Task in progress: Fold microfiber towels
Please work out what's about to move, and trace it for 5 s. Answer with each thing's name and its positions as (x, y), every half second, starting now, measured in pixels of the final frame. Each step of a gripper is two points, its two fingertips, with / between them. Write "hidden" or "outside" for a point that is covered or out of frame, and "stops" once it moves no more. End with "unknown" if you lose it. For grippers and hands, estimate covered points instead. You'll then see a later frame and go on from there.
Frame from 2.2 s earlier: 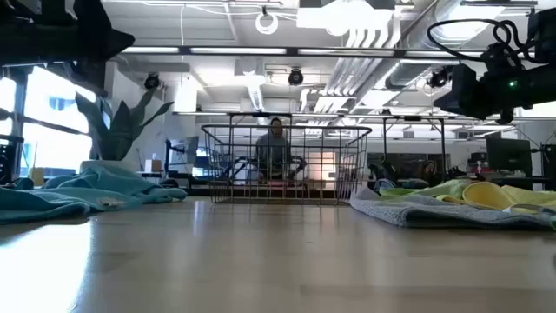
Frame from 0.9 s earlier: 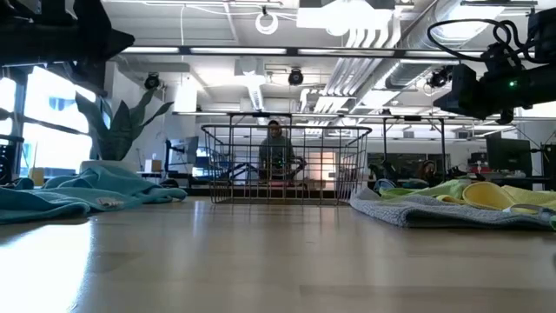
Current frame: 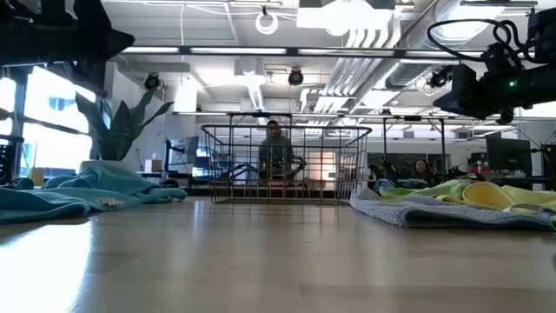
robot's left gripper: (135, 44)/(136, 42) (135, 44)/(136, 42) (135, 44)/(136, 42) (135, 44)/(136, 42) (133, 9)/(133, 7) (153, 0)/outside (213, 30)/(213, 28) (260, 31)/(260, 29) (287, 51)/(287, 49) (298, 71)/(298, 68) (299, 38)/(298, 34)
robot's right gripper: (433, 105)/(440, 109) (433, 105)/(440, 109) (433, 105)/(440, 109) (433, 105)/(440, 109) (433, 105)/(440, 109) (433, 105)/(440, 109) (432, 98)/(438, 102) (426, 61)/(428, 69) (409, 89)/(411, 97) (402, 133)/(403, 142) (420, 156)/(413, 159)

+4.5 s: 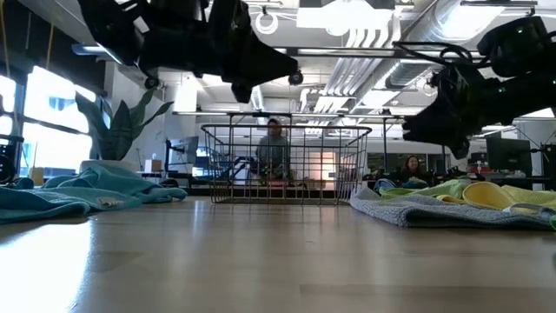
gray microfiber towel: (447, 211) (447, 211) (446, 212) (439, 214) (427, 215) (415, 217) (368, 224) (352, 231) stops
robot's left gripper: (298, 72)/(298, 69) (299, 41)/(298, 37) (291, 8)/(290, 1) outside outside (275, 83)/(274, 78) (269, 101)/(267, 96) (251, 127)/(248, 124) (247, 127)/(225, 119) (245, 95)/(212, 106) (241, 162)/(202, 194)
robot's right gripper: (401, 129)/(402, 138) (422, 155)/(414, 159) (418, 194)/(411, 194) (405, 212)/(395, 213) (385, 148)/(367, 157) (419, 213)/(415, 210) (385, 227)/(383, 226) (376, 177)/(365, 184) (492, 148)/(456, 159) (526, 107)/(478, 123) outside/(525, 160)

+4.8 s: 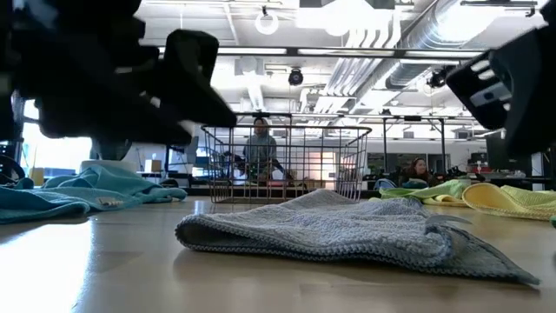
gray microfiber towel: (352, 233) (351, 233) (351, 234) (351, 234) (351, 234) (342, 233) (332, 232) (321, 229) (339, 214) (330, 203) (321, 193)
robot's left gripper: (233, 134)/(191, 154) (248, 197)/(213, 234) (245, 190)/(199, 220) (222, 199)/(165, 243) (227, 202)/(171, 250) (239, 209)/(182, 256) (240, 206)/(185, 253) (226, 201)/(168, 256) (232, 198)/(177, 253) (228, 208)/(175, 261) (247, 169)/(208, 214)
robot's right gripper: outside/(520, 151) outside/(527, 167) outside/(500, 196) (530, 237)/(461, 217) (554, 238)/(436, 200) (486, 291)/(403, 244) (458, 306)/(425, 284) (430, 263)/(429, 262) (408, 187)/(408, 187) (358, 126)/(358, 126) (319, 107)/(319, 107)

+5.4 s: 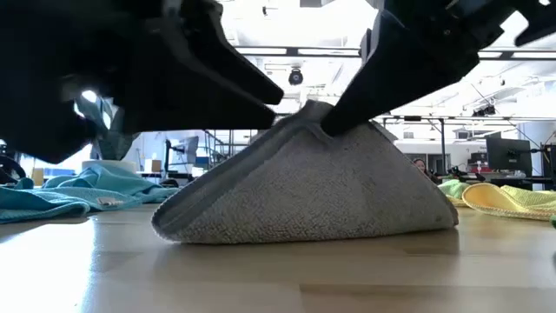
gray microfiber towel: (314, 184) (313, 177) (315, 160) (323, 144) (356, 152) (384, 187) (385, 201) (384, 204) stops
robot's left gripper: (282, 102)/(276, 124) (288, 138)/(298, 137) (253, 173)/(253, 177) (216, 190)/(213, 190) (261, 106)/(261, 106) (307, 157)/(307, 158) (305, 185)/(305, 185) (305, 176)/(303, 190) (286, 138)/(283, 151) (308, 185)/(313, 187) (287, 209)/(294, 213)
robot's right gripper: (327, 130)/(327, 130) (319, 118)/(319, 118) (321, 78)/(321, 78) (360, 60)/(360, 60) (397, 84)/(397, 84) (398, 147)/(398, 147) (401, 183)/(402, 180) (408, 182)/(409, 171) (437, 132)/(435, 127) (431, 139)/(433, 144) (402, 152)/(410, 169)

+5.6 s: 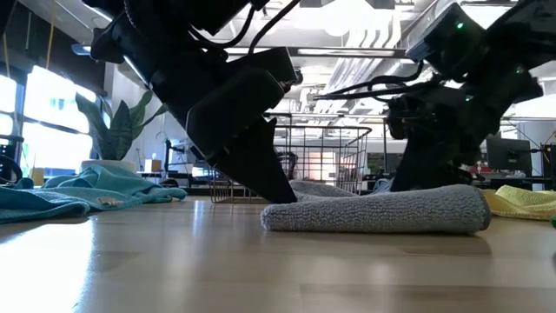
gray microfiber towel: (378, 208) (373, 208) (374, 207) (320, 147) (288, 114) (286, 146) (288, 165) (286, 181) (286, 183) (284, 188) (281, 191)
robot's left gripper: (288, 208)/(295, 211) (291, 204)/(299, 207) (317, 143)/(327, 140) (269, 31)/(277, 18) (231, 9)/(237, 3) (223, 18)/(228, 14) (220, 22)/(226, 20) (218, 26)/(223, 25) (218, 28)/(223, 27) (217, 28)/(223, 28) (215, 31)/(219, 31)
robot's right gripper: (394, 199)/(404, 218) (391, 207)/(399, 225) (392, 220)/(392, 221) (327, 106)/(327, 106) (296, 84)/(296, 84) (292, 138)/(292, 138) (276, 102)/(276, 102) (289, 160)/(289, 160) (293, 167)/(295, 167) (303, 145)/(306, 144) (316, 151)/(313, 152)

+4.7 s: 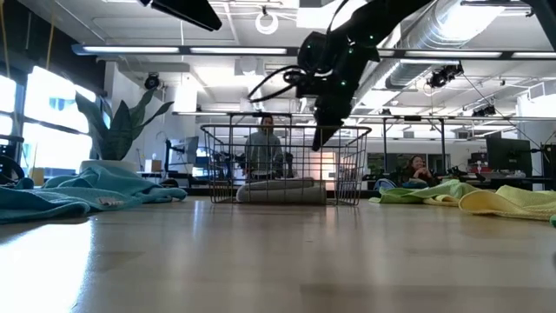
gray microfiber towel: (281, 191) (281, 191) (286, 192) (289, 192) (289, 192) (289, 192) (294, 193) (297, 193) (298, 193) (301, 193) (303, 194)
wire basket: (286, 163) (286, 163) (290, 164) (294, 164) (294, 164) (294, 164) (295, 162) (295, 162) (295, 162) (299, 162) (301, 162)
robot's left gripper: (216, 31)/(221, 30) (214, 33)/(218, 33) (209, 39)/(212, 39) (208, 35)/(211, 36) (191, 9)/(196, 6) (183, 4)/outside (179, 10)/(180, 7) (176, 14)/(176, 10) (174, 16)/(173, 12) stops
robot's right gripper: (315, 151)/(314, 151) (317, 161)/(312, 160) (317, 174)/(309, 171) (311, 150)/(306, 150) (297, 139)/(299, 143) (303, 156)/(312, 162) (312, 162)/(321, 166) (305, 151)/(312, 155) (310, 180)/(317, 183) (321, 182)/(327, 184) (320, 180)/(324, 183)

